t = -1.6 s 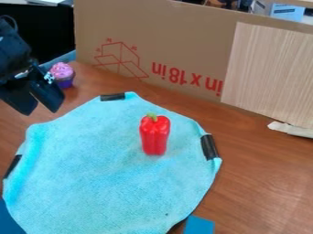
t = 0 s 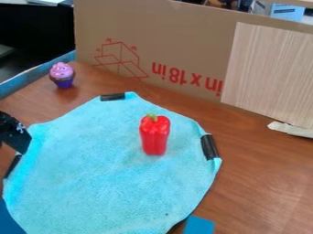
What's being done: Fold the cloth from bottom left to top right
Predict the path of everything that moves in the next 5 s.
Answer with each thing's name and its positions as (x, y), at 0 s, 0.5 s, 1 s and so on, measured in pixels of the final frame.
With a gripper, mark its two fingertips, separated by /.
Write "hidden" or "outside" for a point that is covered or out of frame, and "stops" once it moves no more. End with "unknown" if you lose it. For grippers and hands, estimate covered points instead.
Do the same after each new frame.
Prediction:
turquoise cloth: (109, 171) (109, 171) (107, 171) (104, 170) (104, 168) (116, 164) (125, 165) (134, 166) (146, 165) (160, 162) (165, 165)
black robot gripper: (0, 151)/(24, 153) (0, 162)/(26, 164) (2, 170)/(23, 169) (7, 167)/(16, 162) (20, 130)/(25, 128) (56, 107)/(63, 105) (93, 101)/(101, 98) (130, 98)/(140, 95) (168, 112)/(177, 109) (193, 129)/(203, 124) (183, 121)/(210, 114)

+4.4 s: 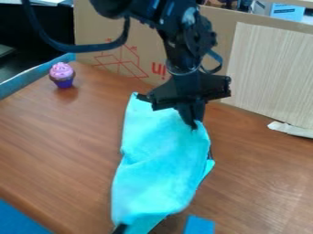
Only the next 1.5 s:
turquoise cloth: (159, 161) (164, 165) (167, 164) (167, 164)
black robot gripper: (194, 128)/(201, 125) (187, 125)/(210, 119) (166, 106)/(209, 96) (129, 73)/(172, 60)

